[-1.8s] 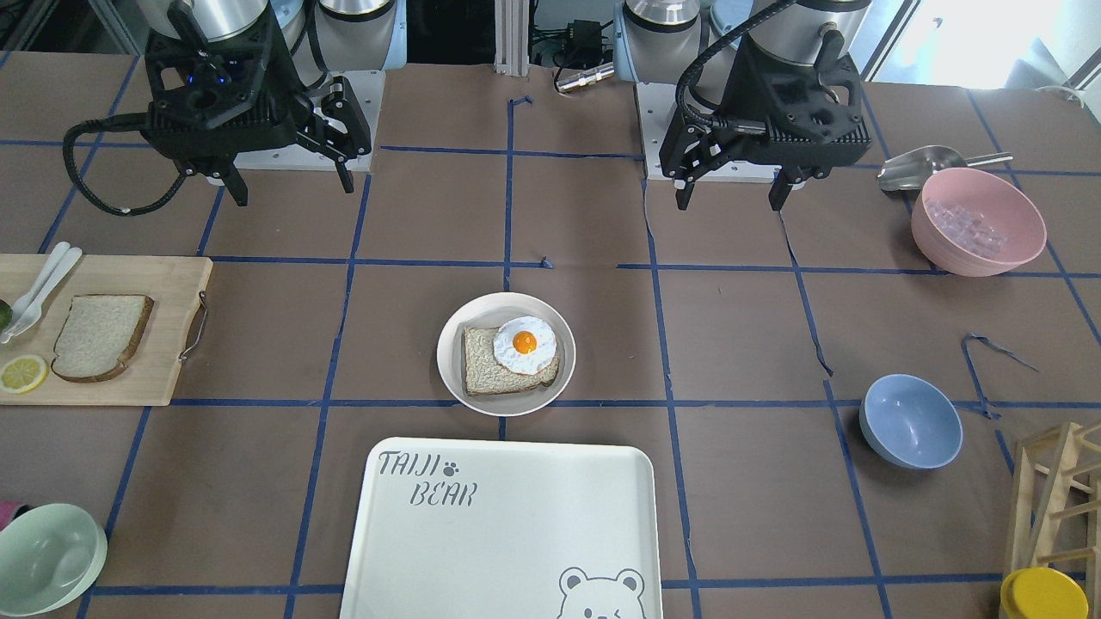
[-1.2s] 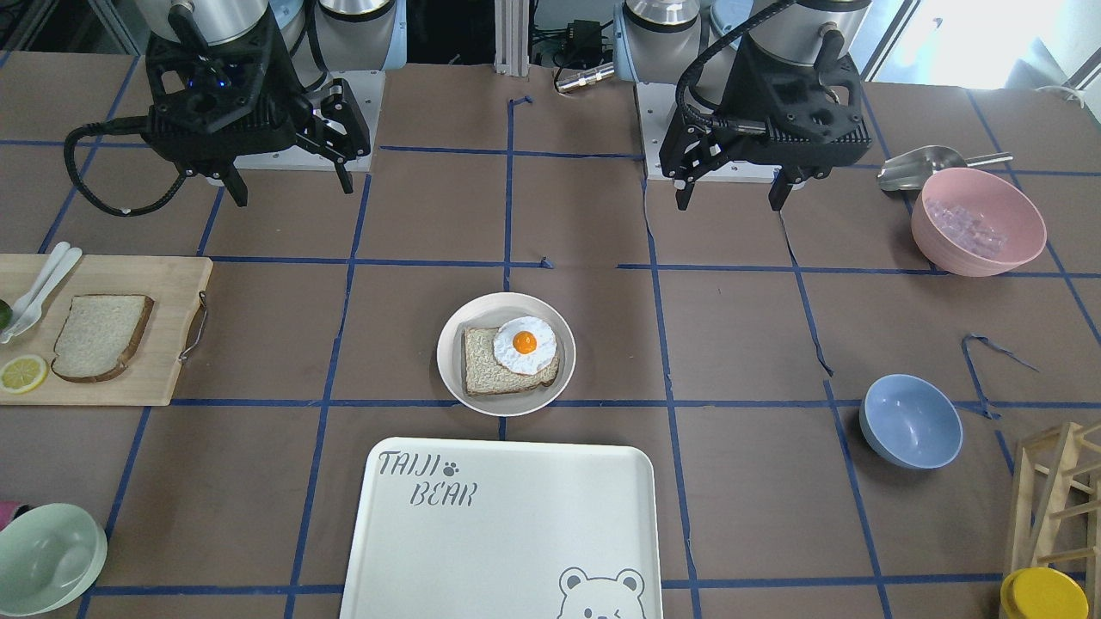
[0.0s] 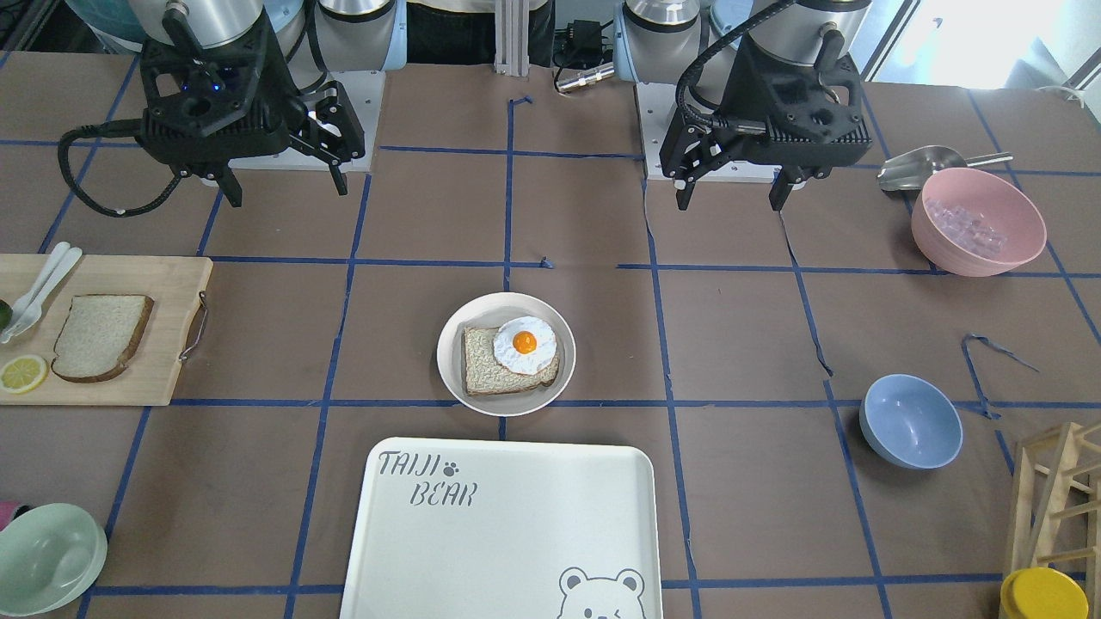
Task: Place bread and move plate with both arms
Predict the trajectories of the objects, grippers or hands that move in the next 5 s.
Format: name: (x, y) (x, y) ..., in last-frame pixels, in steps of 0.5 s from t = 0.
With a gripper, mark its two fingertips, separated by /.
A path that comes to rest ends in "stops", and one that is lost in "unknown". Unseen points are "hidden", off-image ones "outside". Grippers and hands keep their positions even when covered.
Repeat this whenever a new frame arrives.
robot's right gripper: (340, 189)/(244, 199) (338, 189)/(242, 199) (237, 231)/(142, 238) (124, 277)/(42, 287) (91, 314)/(21, 330) (96, 340)/(33, 356) (101, 349)/(40, 364) (106, 345)/(49, 359) (108, 340)/(62, 351) (97, 336)/(70, 342) (96, 336)/(72, 342)

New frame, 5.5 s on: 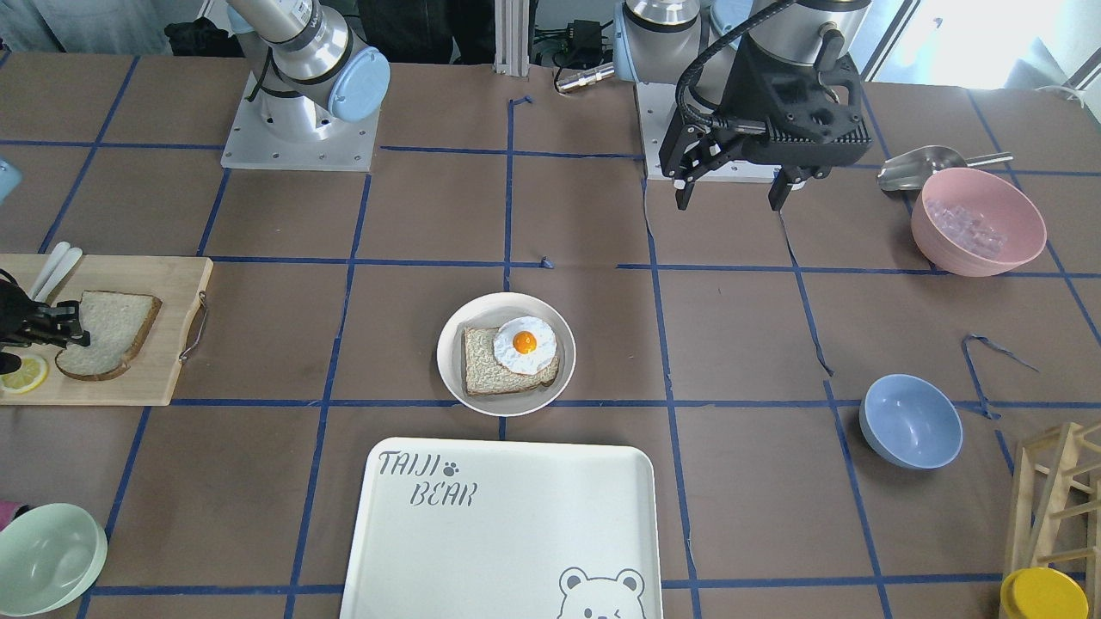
plain bread slice: (108, 335) (107, 335) (130, 335) (200, 334) (269, 333) (351, 331) (461, 330) (530, 328) (526, 328) stops
robot's right gripper: (87, 339)/(73, 342) (83, 340)/(77, 342) (68, 335)/(60, 336) (69, 329)/(61, 330) (167, 338)/(159, 340) (343, 325)/(336, 327) (485, 326)/(480, 330) (505, 326)/(500, 330) (499, 326)/(493, 330) (492, 332)/(487, 336) (493, 334)/(486, 340)

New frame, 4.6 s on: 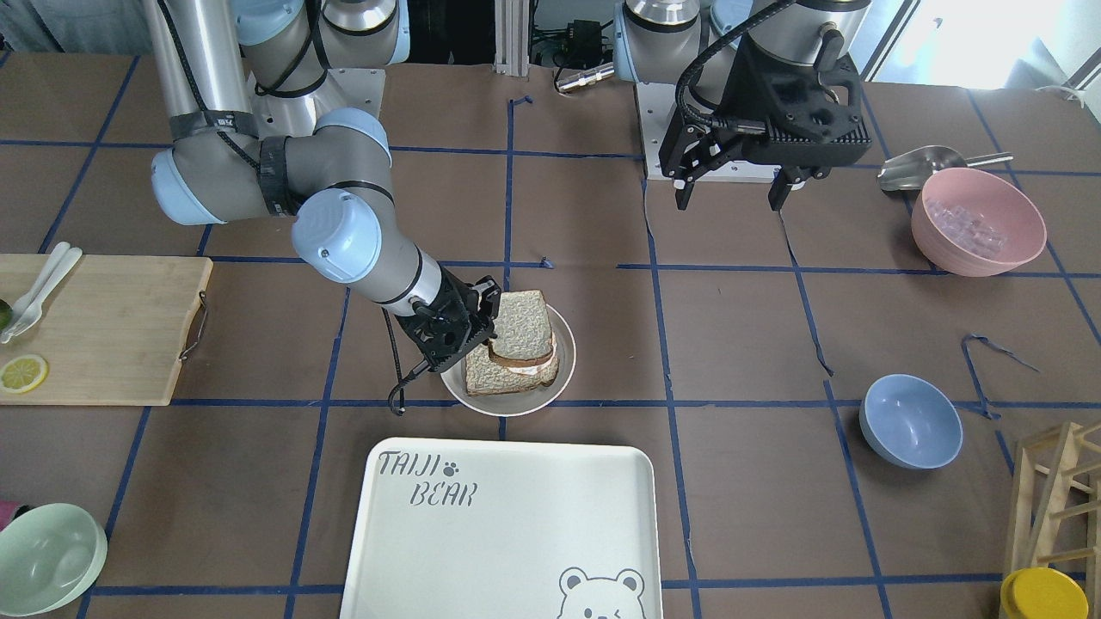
round white plate: (506, 354) (506, 354) (506, 354) (506, 354) (506, 354) (506, 354) (507, 351) (509, 349) (509, 349) (507, 354) (505, 377)
robot's left gripper: (767, 205)/(683, 204) (768, 205)/(683, 204) (768, 205)/(683, 204) (752, 214)/(669, 212) (692, 274)/(622, 272) (638, 325)/(581, 322) (605, 336)/(557, 332) (586, 339)/(554, 337) (572, 341)/(568, 341) stops
robot's right gripper: (492, 333)/(487, 337) (496, 332)/(483, 343) (501, 332)/(451, 370) (461, 317)/(388, 359) (341, 221)/(245, 248) (301, 193)/(204, 211) (292, 203)/(194, 218) stops

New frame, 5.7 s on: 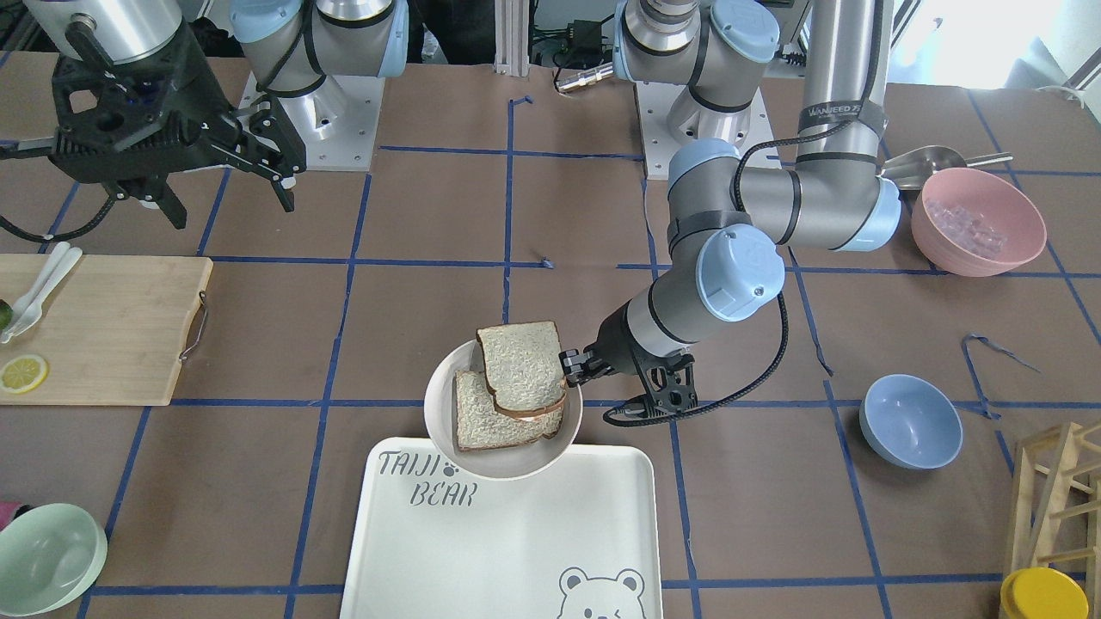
plain bread slice: (523, 368) (521, 446) (525, 474) (529, 496) (533, 516) stops
round white plate: (502, 407) (499, 497) (504, 528) (511, 552) (516, 573) stops
bread slice topped with egg: (506, 411) (504, 498) (509, 530) (515, 555) (520, 578) stops
fried egg: hidden (526, 487) (530, 509) (535, 534) (538, 555) stops
robot's left gripper: (572, 381)/(570, 381) (575, 459)/(573, 459) (582, 523)/(580, 524) (587, 537)/(585, 538) (616, 521)/(582, 535) (660, 517)/(600, 536) (694, 458)/(629, 470) (715, 330)/(643, 331) (715, 235)/(641, 233) (719, 199)/(643, 196) (738, 202)/(660, 200)

